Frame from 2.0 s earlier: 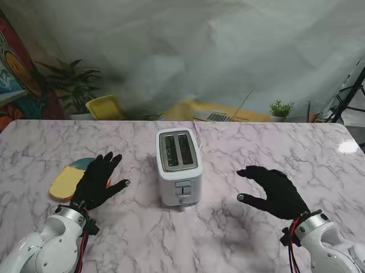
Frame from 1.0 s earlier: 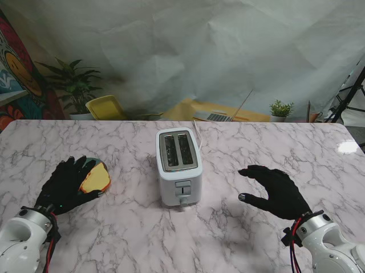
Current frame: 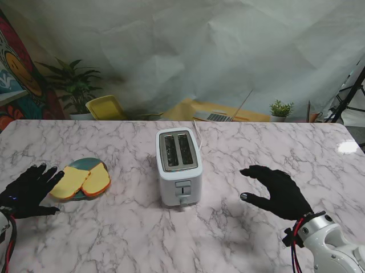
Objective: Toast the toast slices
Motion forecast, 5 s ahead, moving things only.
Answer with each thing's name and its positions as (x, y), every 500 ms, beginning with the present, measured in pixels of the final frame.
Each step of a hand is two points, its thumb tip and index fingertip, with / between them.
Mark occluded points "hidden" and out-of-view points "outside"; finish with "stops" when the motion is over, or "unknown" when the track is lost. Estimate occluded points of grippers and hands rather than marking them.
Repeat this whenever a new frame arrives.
toast slice with orange crust: (68, 183) (68, 183) (68, 183) (68, 183) (68, 183) (69, 181) (69, 180) (68, 179) (56, 163) (79, 123) (109, 117)
left black-gloved robot hand: (58, 211)/(63, 172) (59, 210)/(68, 175) (58, 208)/(71, 176) (57, 213)/(71, 181) (56, 210)/(73, 181) (58, 200)/(75, 181) (62, 191)/(75, 180) (61, 186)/(70, 180) (52, 162)/(59, 154) (69, 122)/(74, 114) (97, 116)/(104, 109)
right black-gloved robot hand: (241, 196)/(241, 171) (242, 196)/(241, 171) (242, 196)/(242, 171) (242, 196)/(241, 171) (242, 196)/(242, 171) (243, 196)/(242, 170) (243, 195)/(242, 170) (243, 195)/(243, 170) (242, 196)/(241, 171) (239, 198)/(239, 171) (229, 193)/(228, 162)

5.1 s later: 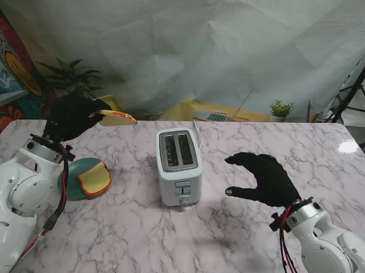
toast slice with orange crust: (115, 118) (139, 130) (155, 130) (162, 131) (165, 133) (167, 135) (170, 136) (173, 138) (177, 139) (184, 132) (192, 127)
left black-gloved robot hand: (102, 117)/(110, 109) (127, 129)/(136, 123) (143, 127)/(152, 121) (153, 128)/(160, 120) (157, 131)/(162, 121) (159, 133)/(164, 124) (160, 133)/(166, 124) (162, 133)/(168, 123) (161, 134)/(166, 117) (152, 137)/(149, 97) (142, 156)/(145, 117)
right black-gloved robot hand: (226, 192)/(226, 160) (194, 165)/(191, 135) (178, 152)/(177, 124) (166, 147)/(166, 122) (160, 144)/(160, 120) (161, 143)/(164, 120) (164, 141)/(168, 121) (168, 136)/(171, 121) (173, 131)/(175, 120) (180, 124)/(185, 112) (186, 117)/(194, 107)

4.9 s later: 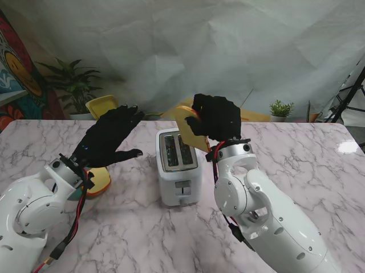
toast slice with orange crust: (192, 129) (194, 121) (198, 120) (198, 121) (198, 123) (197, 128) (195, 131) (194, 132) (192, 129) (191, 126) (189, 131)
left black-gloved robot hand: (141, 154)/(143, 114) (143, 165)/(153, 131) (141, 166)/(155, 134) (141, 167)/(155, 136) (140, 168)/(154, 137) (138, 167)/(150, 137) (132, 168)/(144, 138) (131, 169)/(143, 140) (132, 170)/(143, 141) stops
right black-gloved robot hand: (186, 119)/(193, 109) (186, 110)/(194, 101) (191, 110)/(200, 101) (192, 110)/(201, 102) (191, 112)/(200, 105) (191, 116)/(199, 109) (187, 119)/(196, 111) (186, 118)/(195, 111) (185, 115)/(194, 109) (185, 113)/(194, 106) (185, 117)/(194, 112)

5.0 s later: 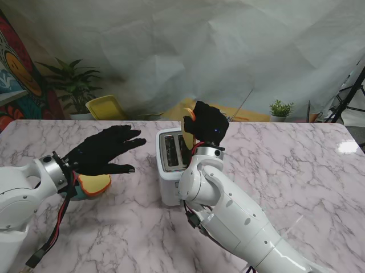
toast slice with orange crust: (189, 131) (189, 136) (190, 139) (190, 141) (188, 140) (187, 139) (188, 139) (188, 139) (188, 141) (190, 144) (189, 145)
right black-gloved robot hand: (185, 117)/(194, 112) (185, 119)/(194, 116) (185, 122)/(195, 118) (185, 124)/(195, 120) (183, 123)/(192, 119) (181, 122)/(191, 118) (182, 123)/(192, 118) (183, 124)/(192, 119) (181, 126)/(193, 121) (176, 129)/(193, 125) (183, 133)/(194, 128)

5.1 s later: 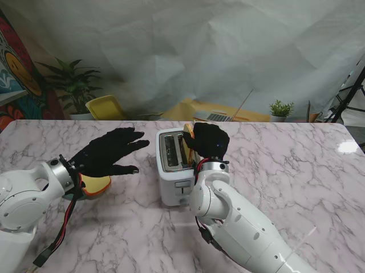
toast slice with orange crust: (189, 145) (187, 145) (186, 143) (183, 142) (180, 143) (178, 145) (179, 146) stops
right black-gloved robot hand: (184, 134)/(194, 129) (183, 136)/(192, 130) (181, 130)/(191, 125) (177, 129)/(187, 124) (172, 132)/(182, 127) (168, 135)/(177, 129) (170, 137)/(181, 131) (175, 141)/(185, 134) (174, 143)/(190, 131) (172, 140)/(193, 123) (176, 149)/(193, 123)

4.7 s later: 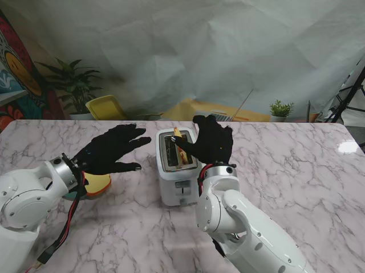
left black-gloved robot hand: (140, 167)/(151, 139) (136, 166)/(144, 138) (131, 167)/(137, 137) (117, 182)/(117, 150) (101, 197)/(94, 162) (96, 204)/(85, 170) (96, 208)/(84, 175) (97, 207)/(87, 175) (99, 204)/(91, 174) (103, 203)/(96, 176) (99, 195)/(97, 176)
right black-gloved robot hand: (172, 138)/(194, 119) (179, 157)/(192, 126) (185, 178)/(190, 141) (191, 196)/(190, 158) (196, 208)/(191, 170) (197, 212)/(192, 175) (198, 214)/(193, 178) stops

